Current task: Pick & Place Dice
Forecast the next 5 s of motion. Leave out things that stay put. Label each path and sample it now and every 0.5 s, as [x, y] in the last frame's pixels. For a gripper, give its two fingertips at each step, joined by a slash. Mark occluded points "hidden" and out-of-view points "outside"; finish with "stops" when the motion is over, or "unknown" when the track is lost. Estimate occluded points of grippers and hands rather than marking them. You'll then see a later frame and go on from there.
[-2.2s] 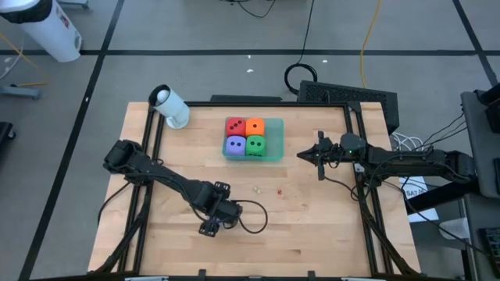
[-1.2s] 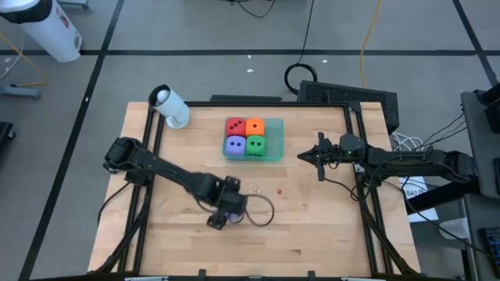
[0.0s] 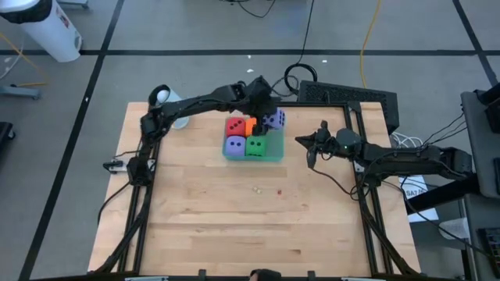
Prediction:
large purple die: [274, 119] [272, 123] [270, 127] [267, 128] [265, 128] [263, 128] [261, 128] [259, 129] [257, 129] [254, 129] [253, 135]
green plastic tray: [253, 140] [251, 139] [249, 139] [247, 139] [245, 138] [243, 138] [242, 138] [241, 137] [238, 136] [235, 135] [233, 135]
large red die: [236, 128] [233, 128] [230, 128] [229, 127] [227, 127] [226, 126] [226, 125] [226, 124] [225, 123] [223, 123] [221, 123]
large orange die: [255, 128] [252, 128] [249, 128] [247, 128] [245, 127] [244, 127] [243, 126] [243, 126] [242, 125] stops
large purple die: [235, 146] [233, 146] [231, 146] [229, 145] [227, 145] [225, 144] [224, 143] [223, 141] [220, 140] [216, 139] [215, 139]
large green die: [255, 146] [253, 146] [252, 145] [249, 145] [247, 145] [246, 144] [244, 144] [243, 144] [239, 143] [236, 142] [234, 142]
robot's left gripper: [272, 108]/[272, 128] [271, 114]/[270, 132] [267, 115]/[266, 134] [264, 116]/[263, 135] [262, 112]/[261, 131] [261, 117]/[260, 135] [262, 116]/[262, 134] [267, 120]/[264, 138] [266, 121]/[262, 138] [267, 123]/[263, 140] [266, 130]/[261, 148]
robot's right gripper: [296, 137]/[296, 137] [296, 138]/[296, 138] [287, 129]/[287, 129] [275, 128]/[275, 128] [273, 124]/[273, 124] [272, 124]/[272, 124] [270, 124]/[270, 124] [268, 126]/[268, 126] stops

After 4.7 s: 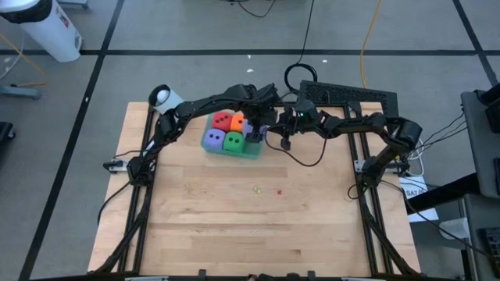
large purple die: [253, 130] [253, 138] [251, 139] [251, 139] [253, 141] [255, 140] [249, 131] [251, 137] [250, 137] [250, 139] [250, 141]
robot's left gripper: [265, 122]/[260, 140] [265, 132]/[260, 150] [262, 134]/[257, 151] [263, 134]/[257, 151] [265, 137]/[259, 153] [266, 132]/[259, 149] [258, 125]/[253, 142] [266, 132]/[259, 149] [265, 132]/[257, 149] [265, 135]/[256, 151] [262, 141]/[250, 155]
robot's right gripper: [268, 128]/[268, 128] [268, 132]/[268, 132] [267, 139]/[267, 139] [264, 141]/[264, 141] [270, 145]/[270, 145] [269, 143]/[269, 143] [265, 136]/[265, 136] [263, 138]/[263, 138] [264, 141]/[264, 141] [261, 136]/[261, 136] [263, 142]/[263, 142]

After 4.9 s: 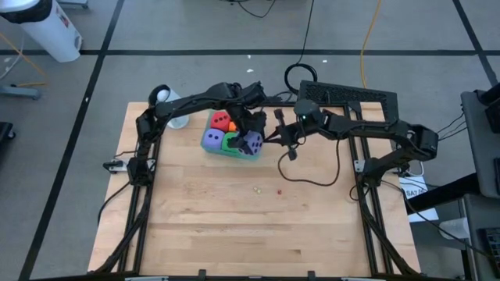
large purple die: [251, 143] [247, 136] [252, 135] [252, 140] [254, 141] [253, 142] [252, 143] [252, 144] [252, 144] [251, 132] [252, 123]
green plastic tray: [233, 136] [233, 136] [233, 136] [233, 136] [233, 136] [233, 136] [233, 136] [233, 136] [234, 136] [232, 128] [233, 125]
large orange die: [237, 125] [237, 125] [238, 125] [238, 125] [238, 125] [239, 125] [239, 125] [239, 125] [239, 125] [236, 117] [235, 114]
large green die: [231, 142] [231, 142] [231, 142] [231, 142] [232, 142] [232, 142] [232, 142] [232, 142] [232, 142] [232, 134] [233, 131]
robot's left gripper: [262, 140]/[251, 155] [258, 134]/[246, 148] [264, 131]/[248, 144] [268, 124]/[257, 138] [264, 114]/[262, 130] [258, 114]/[259, 130] [235, 90]/[239, 111] [212, 122]/[214, 123] [197, 129]/[198, 129] [200, 134]/[200, 134] [202, 133]/[202, 134]
robot's right gripper: [263, 140]/[263, 140] [264, 137]/[264, 137] [263, 134]/[263, 134] [261, 145]/[261, 145] [261, 136]/[261, 136] [263, 134]/[263, 134] [263, 134]/[263, 134] [263, 137]/[263, 137] [255, 144]/[255, 144] [253, 143]/[253, 143] [253, 129]/[253, 129]

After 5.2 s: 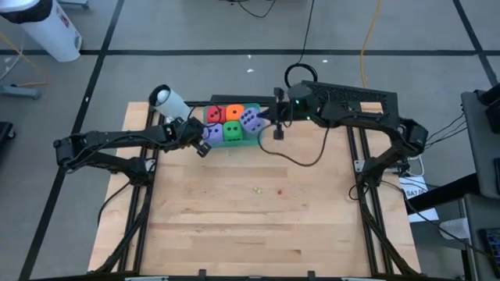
large purple die: [252, 121] [251, 122] [250, 123] [249, 124] [252, 124] [257, 122] [262, 122] [264, 126] [265, 132] stops
green plastic tray: [233, 125] [232, 125] [232, 125] [231, 125] [233, 124] [238, 124] [242, 123] [243, 127] [245, 132] stops
large red die: [216, 115] [216, 115] [215, 115] [215, 115] [217, 114] [221, 113] [225, 114] [227, 119] [229, 124] stops
large orange die: [235, 114] [235, 114] [234, 113] [234, 113] [236, 113] [240, 112] [245, 112] [246, 115] [248, 119] stops
large purple die: [213, 133] [213, 133] [212, 133] [212, 133] [214, 132] [220, 131] [225, 132] [227, 136] [228, 141] stops
large green die: [233, 131] [232, 131] [231, 131] [230, 130] [233, 130] [239, 129] [244, 129] [246, 133] [247, 138] stops
robot's left gripper: [202, 134]/[202, 134] [198, 136]/[198, 136] [197, 135]/[197, 135] [192, 137]/[192, 137] [198, 129]/[198, 129] [210, 127]/[210, 127] [216, 130]/[216, 130] [217, 133]/[217, 133] [219, 140]/[219, 140] stops
robot's right gripper: [256, 117]/[256, 117] [255, 119]/[255, 119] [256, 124]/[256, 124] [259, 112]/[259, 112] [278, 100]/[278, 100] [281, 100]/[281, 100] [273, 110]/[273, 110] [267, 120]/[267, 120] [270, 135]/[270, 135] [278, 126]/[278, 126] [269, 128]/[269, 128]

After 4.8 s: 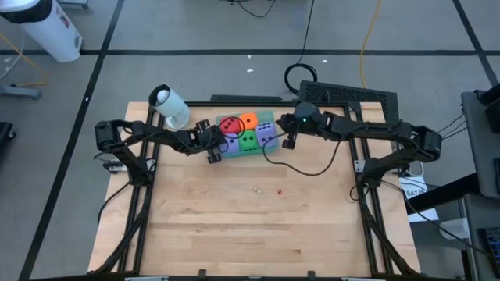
robot's right gripper: [275, 122]/[275, 122] [269, 136]/[269, 136] [276, 159]/[276, 159] [269, 148]/[269, 148] [289, 129]/[289, 129] [279, 141]/[279, 141] [276, 149]/[276, 149] [286, 135]/[286, 135] [277, 140]/[277, 140] [275, 148]/[275, 148] [277, 145]/[277, 145]

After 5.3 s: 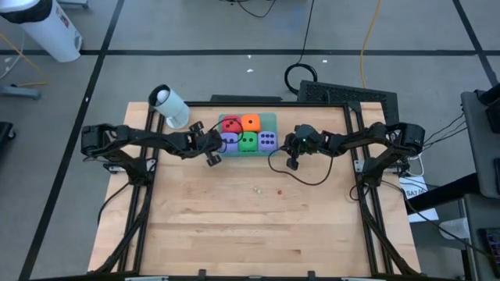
robot's left gripper: [215, 140]/[215, 141] [219, 143]/[219, 143] [231, 150]/[231, 151] [217, 157]/[217, 157] [209, 153]/[209, 153] [203, 151]/[203, 151] [202, 147]/[202, 148] stops
robot's right gripper: [279, 147]/[279, 147] [284, 158]/[284, 158] [293, 166]/[293, 166] [297, 169]/[297, 169] [297, 177]/[297, 177] [297, 177]/[297, 177] [293, 187]/[293, 178] [283, 198]/[282, 186] [279, 197]/[279, 186] [279, 193]/[279, 185] [279, 188]/[279, 186]

